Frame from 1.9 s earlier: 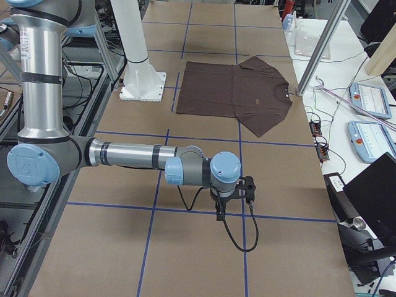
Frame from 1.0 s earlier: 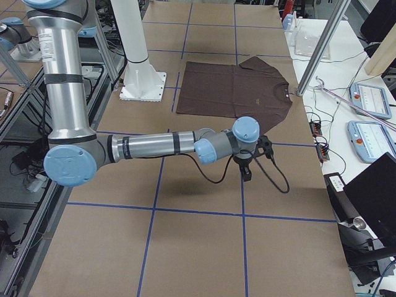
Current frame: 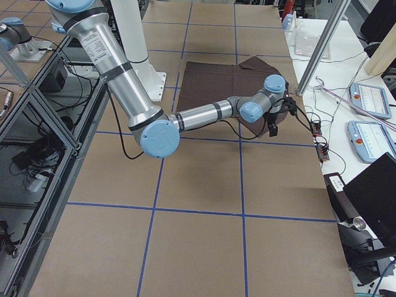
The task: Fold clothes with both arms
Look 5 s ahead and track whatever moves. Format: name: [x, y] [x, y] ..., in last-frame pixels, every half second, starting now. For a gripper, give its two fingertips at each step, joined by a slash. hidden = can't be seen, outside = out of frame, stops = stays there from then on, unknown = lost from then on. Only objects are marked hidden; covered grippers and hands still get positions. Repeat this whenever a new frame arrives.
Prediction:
robot's left gripper: outside/[241, 2] outside/[244, 2] outside/[244, 2] outside/[244, 1] outside/[245, 1] outside/[246, 1] outside/[246, 1] outside/[246, 1] outside/[247, 1] [252, 2]/[250, 7] [251, 26]/[251, 30]
robot's right gripper: [266, 122]/[271, 136] [260, 127]/[263, 140] [257, 128]/[261, 140] [258, 128]/[261, 139] [258, 130]/[260, 139] [260, 132]/[260, 133] [263, 120]/[263, 120] [261, 99]/[261, 99] [257, 94]/[258, 95] [253, 88]/[256, 98] [245, 90]/[246, 103]

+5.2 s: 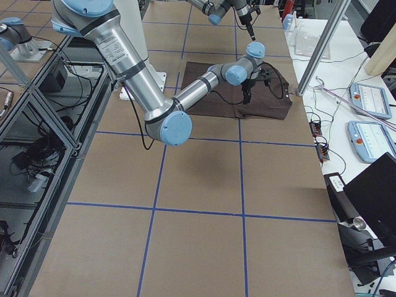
robot's left gripper: [252, 36]/[253, 41] [254, 48]/[256, 54] [253, 53]/[255, 59] [253, 54]/[255, 60] [255, 56]/[256, 60] [256, 58]/[257, 59] [259, 56]/[259, 57] [263, 66]/[264, 67] [263, 72]/[263, 72] [258, 71]/[261, 74] [238, 54]/[240, 59]
robot's right gripper: [243, 91]/[244, 104] [242, 91]/[244, 104] [242, 93]/[246, 106] [243, 94]/[247, 106] [243, 93]/[247, 105] [243, 93]/[248, 105] [243, 93]/[247, 105] [243, 94]/[247, 106] [243, 96]/[247, 108] [242, 96]/[246, 108] [225, 97]/[225, 109]

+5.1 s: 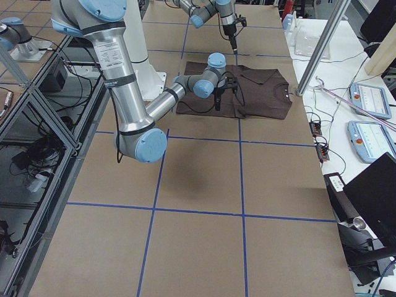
robot's left gripper: [234, 50]/[236, 55] [226, 41]/[228, 46] [225, 39]/[227, 44] [225, 39]/[226, 43] [225, 39]/[226, 43] [224, 39]/[225, 43] [202, 52]/[206, 56] [190, 56]/[194, 62] [187, 57]/[191, 64] [188, 59]/[191, 64] [189, 62]/[189, 63]
robot's right gripper: [219, 97]/[219, 110] [192, 102]/[189, 114] [185, 105]/[181, 117] [183, 107]/[180, 117] [181, 110]/[180, 111] [180, 107]/[180, 107] [179, 103]/[179, 103] [179, 100]/[179, 100] stops

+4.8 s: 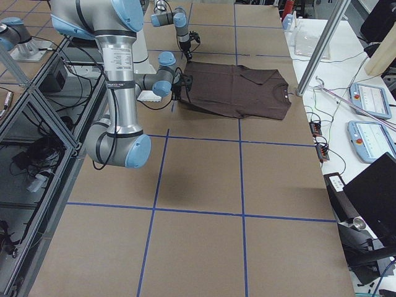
dark brown T-shirt: [234, 90] [234, 90] [227, 90] [220, 89] [215, 88] [219, 88] [223, 87] [226, 87] [229, 87] stops
robot's left gripper: [188, 61]/[190, 63] [189, 62]/[189, 62] [183, 55]/[183, 55] [160, 47]/[160, 47] [171, 43]/[171, 43] [196, 44]/[196, 44] [217, 46]/[218, 46] [234, 50]/[234, 50] [240, 51]/[240, 51] stops
robot's right gripper: [179, 99]/[179, 100] [179, 100]/[179, 100] [173, 98]/[173, 98] [162, 94]/[161, 94] [177, 91]/[176, 91] [205, 94]/[205, 94] [228, 97]/[228, 98] [242, 106]/[242, 106] [252, 101]/[252, 102] [254, 99]/[254, 99] [254, 102]/[253, 104]

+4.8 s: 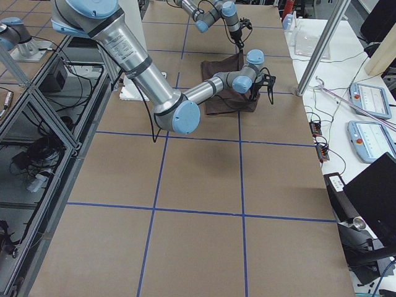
dark brown T-shirt: [230, 87] [230, 87] [230, 87] [230, 87] [230, 87] [230, 87] [230, 87] [225, 90] [212, 98] [207, 99] [201, 101]
robot's left gripper: [241, 52]/[241, 52] [241, 47]/[244, 52] [238, 41]/[243, 47] [236, 38]/[242, 44] [236, 38]/[242, 44] [236, 38]/[242, 44] [236, 38]/[242, 44] [236, 38]/[242, 44] [236, 38]/[241, 44] [232, 40]/[237, 47] [208, 57]/[213, 63]
robot's right gripper: [254, 101]/[254, 101] [252, 99]/[250, 107] [230, 97]/[227, 110] [217, 101]/[213, 113] [216, 102]/[213, 114] [216, 105]/[212, 116] [214, 111]/[213, 113] [209, 110]/[209, 110] [181, 113]/[181, 113] [161, 110]/[161, 110] [175, 94]/[173, 105]

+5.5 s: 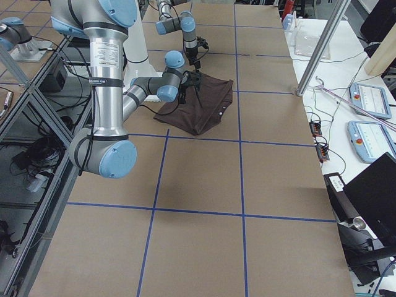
dark brown T-shirt: [196, 103] [196, 103] [196, 103] [196, 103] [207, 98] [218, 93] [225, 90] [228, 90] stops
robot's left gripper: [191, 66]/[197, 73] [192, 67]/[197, 74] [193, 68]/[197, 73] [195, 71]/[196, 71] [205, 67]/[205, 67] [231, 65]/[231, 65] [260, 70]/[260, 70] [265, 69]/[266, 70] [259, 60]/[264, 65] [241, 43]/[245, 49] [236, 42]/[239, 48]
robot's right gripper: [187, 88]/[185, 102] [188, 87]/[186, 102] [189, 86]/[187, 101] [189, 86]/[187, 101] [189, 86]/[187, 101] [191, 86]/[189, 101] [193, 86]/[191, 101] [195, 85]/[193, 100] [199, 89]/[196, 103] [202, 89]/[200, 101] [201, 87]/[200, 96]

